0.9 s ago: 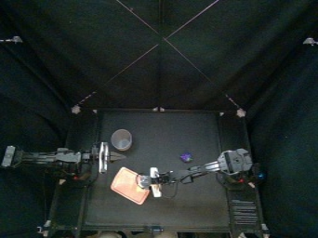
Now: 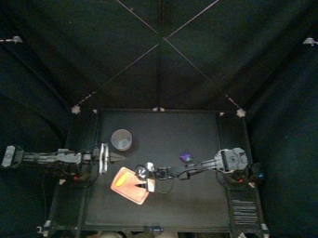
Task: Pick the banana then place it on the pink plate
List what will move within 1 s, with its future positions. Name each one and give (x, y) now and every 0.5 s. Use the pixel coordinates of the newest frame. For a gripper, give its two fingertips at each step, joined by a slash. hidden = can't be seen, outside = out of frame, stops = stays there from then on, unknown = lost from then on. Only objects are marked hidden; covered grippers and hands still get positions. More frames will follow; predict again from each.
right gripper: (135, 185)/(135, 174) (152, 180)/(151, 170) (159, 171)/(158, 161)

